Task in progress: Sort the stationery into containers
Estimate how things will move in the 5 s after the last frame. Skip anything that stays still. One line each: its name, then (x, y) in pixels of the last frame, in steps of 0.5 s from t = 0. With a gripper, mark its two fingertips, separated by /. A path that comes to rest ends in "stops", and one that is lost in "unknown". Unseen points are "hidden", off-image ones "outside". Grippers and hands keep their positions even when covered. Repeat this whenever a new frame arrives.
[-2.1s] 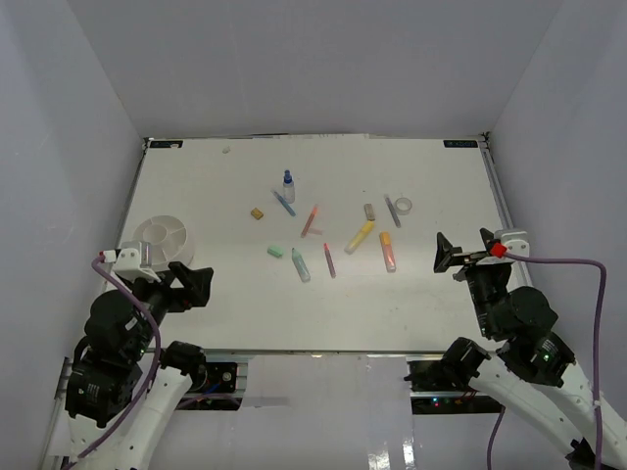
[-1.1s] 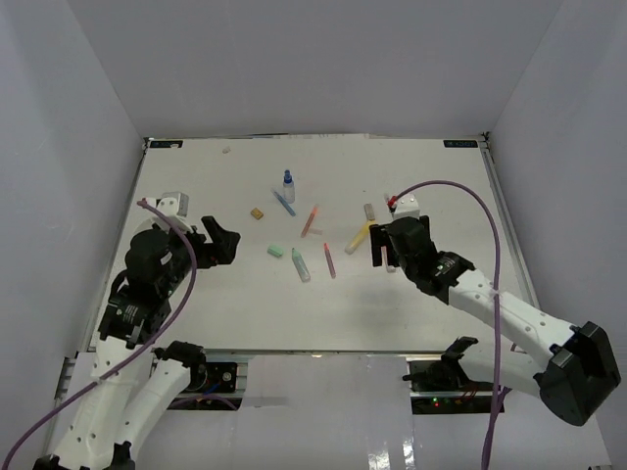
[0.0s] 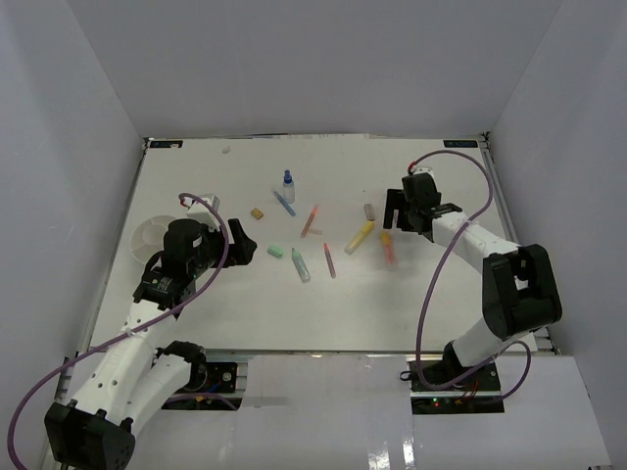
clear tape roll: hidden hidden hidden (396, 209) (352, 211) (340, 217) (337, 223) (333, 224) (272, 208) hidden hidden
robot's left gripper: (226, 244)/(255, 243) (227, 244)/(255, 244) (227, 244)/(255, 244) (235, 246)/(262, 245) (282, 236)/(304, 234) (321, 227)/(345, 225) (320, 222)/(341, 219) (330, 221)/(336, 220) (283, 207)/(289, 206) (170, 206)/(177, 203) (141, 223)/(147, 219)
robot's right gripper: (390, 222)/(420, 225) (402, 200)/(425, 204) (405, 206)/(421, 208) (412, 210)/(413, 210) (354, 206)/(355, 206) (341, 217)/(342, 216) (339, 219)/(340, 219) (336, 222)/(340, 220) (329, 226)/(355, 212) (334, 242)/(359, 224) (335, 248)/(358, 227)

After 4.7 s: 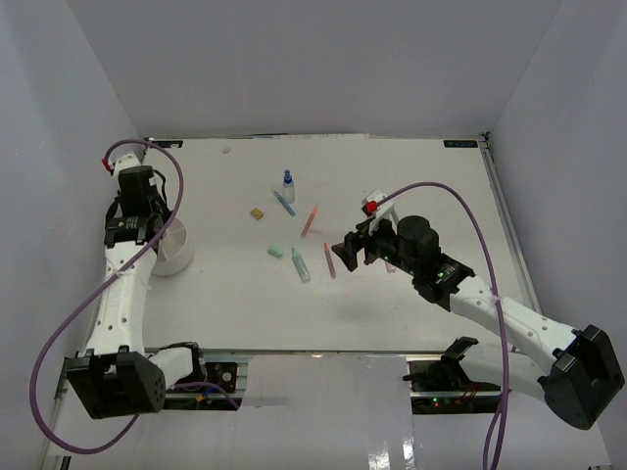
robot's left gripper: (151, 213)/(158, 209) (132, 233)/(138, 228) (134, 258)/(139, 253) (139, 257)/(143, 252) (138, 260)/(147, 247) (169, 219)/(189, 200) (245, 223)/(267, 210) (253, 216)/(270, 205) (249, 218)/(261, 208) (251, 215)/(256, 212) (198, 187)/(204, 184)

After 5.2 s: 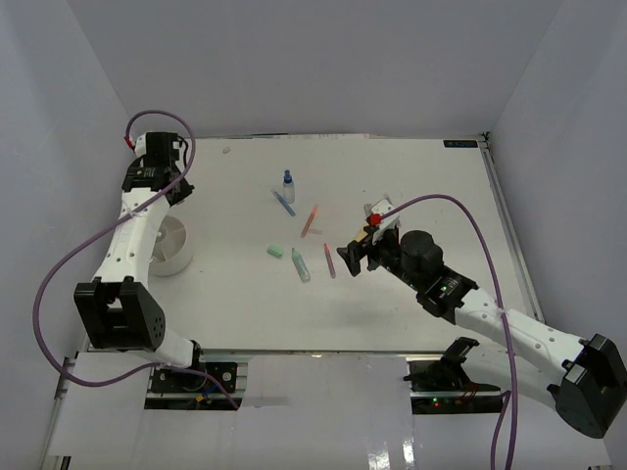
small yellow eraser: hidden (142, 225) (133, 229) (138, 232) (139, 238) hidden hidden hidden hidden hidden hidden
robot's left gripper: (172, 198)/(179, 194) (138, 226)/(144, 222) (124, 229)/(129, 223) (132, 231)/(137, 226) (132, 235)/(140, 228) (132, 237)/(142, 228) (112, 221)/(133, 198) (145, 210)/(176, 191) (175, 221)/(208, 212) (191, 223)/(222, 217) (226, 223)/(250, 216)
robot's right gripper: (337, 249)/(363, 229) (339, 248)/(364, 228) (339, 249)/(364, 229) (338, 250)/(363, 229) (338, 250)/(363, 229) (338, 250)/(363, 229) (338, 247)/(364, 229) (360, 220)/(390, 215) (362, 212)/(385, 209) (368, 215)/(377, 214) (362, 218)/(368, 217)

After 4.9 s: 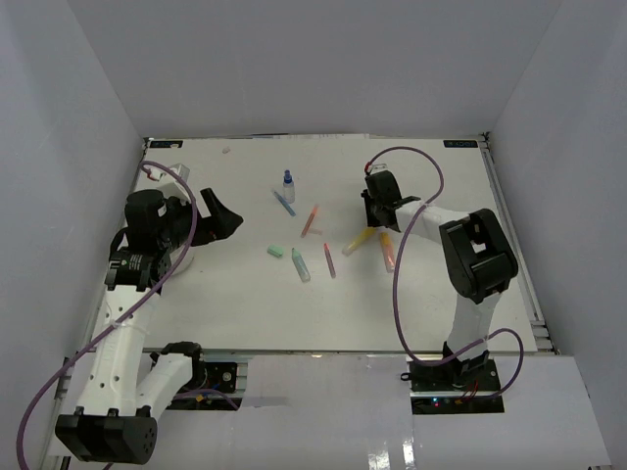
grey-beige eraser: hidden (322, 219) (315, 231) (314, 232) (313, 232) (312, 232) (309, 235) (275, 225) hidden hidden hidden
robot's left gripper: (214, 223)/(241, 218) (258, 222)/(280, 217) (299, 224)/(320, 221) (306, 218)/(319, 217) (305, 219)/(317, 218) (306, 222)/(313, 221) (307, 224)/(309, 224) (275, 217)/(278, 217) (159, 193)/(162, 192) (119, 206)/(122, 204) (128, 225)/(130, 223)
robot's right gripper: (371, 219)/(377, 218) (323, 225)/(328, 221) (310, 234)/(314, 227) (311, 239)/(314, 232) (312, 237)/(315, 230) (312, 237)/(315, 230) (309, 241)/(317, 228) (309, 252)/(326, 224) (318, 264)/(335, 237) (324, 266)/(341, 239) (326, 265)/(345, 237)

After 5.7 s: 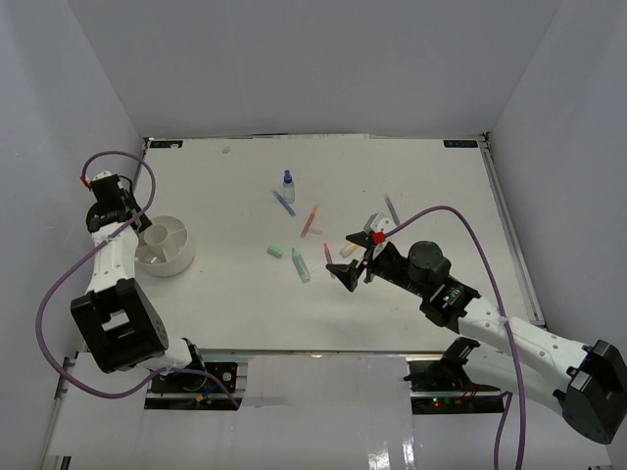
orange highlighter: hidden hidden (388, 252) (388, 252) (388, 252) (388, 252) (382, 254) (351, 238) (343, 238) (292, 216) (223, 202)
robot's left gripper: (127, 231)/(139, 224) (114, 226)/(141, 204) (148, 187)/(180, 172) (211, 214)/(236, 207) (227, 228)/(250, 224) (229, 229)/(252, 225) (259, 236)/(281, 234) (311, 228)/(336, 227) (334, 222)/(345, 222) (328, 221)/(335, 221) (186, 176)/(193, 173)
robot's right gripper: (326, 264)/(345, 238) (328, 262)/(349, 238) (345, 249)/(374, 237) (371, 237)/(403, 234) (377, 247)/(405, 245) (384, 257)/(403, 255) (385, 261)/(392, 260) (351, 247)/(357, 242) (344, 247)/(349, 241) (337, 255)/(358, 233) (343, 256)/(366, 236)

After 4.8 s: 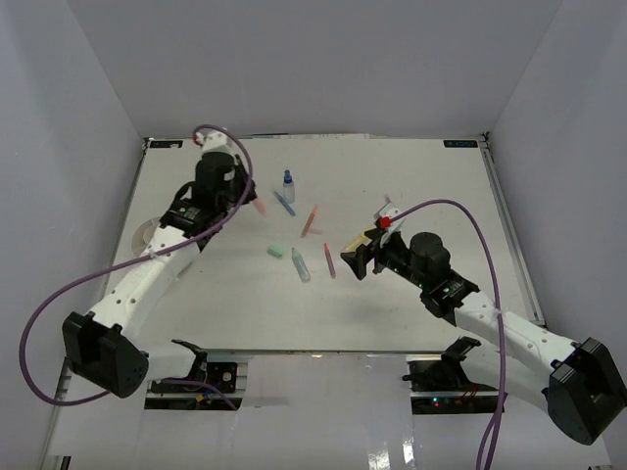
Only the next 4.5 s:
orange highlighter: (255, 201) (164, 203) (161, 214) (164, 221) (165, 222) (166, 224) (167, 225) hidden hidden hidden
robot's left gripper: (245, 184)/(252, 182) (142, 191)/(148, 187) (147, 202)/(153, 198) (151, 212)/(157, 208) (149, 216)/(155, 212) (145, 219)/(159, 208) (129, 210)/(155, 189) (176, 191)/(205, 180) (201, 211)/(229, 205) (212, 213)/(239, 208)
robot's right gripper: (341, 254)/(364, 233) (345, 259)/(368, 240) (346, 259)/(369, 240) (347, 258)/(370, 240) (347, 259)/(371, 240) (348, 258)/(371, 240) (353, 254)/(379, 240) (350, 237)/(380, 236) (342, 243)/(371, 245) (356, 248)/(373, 250)

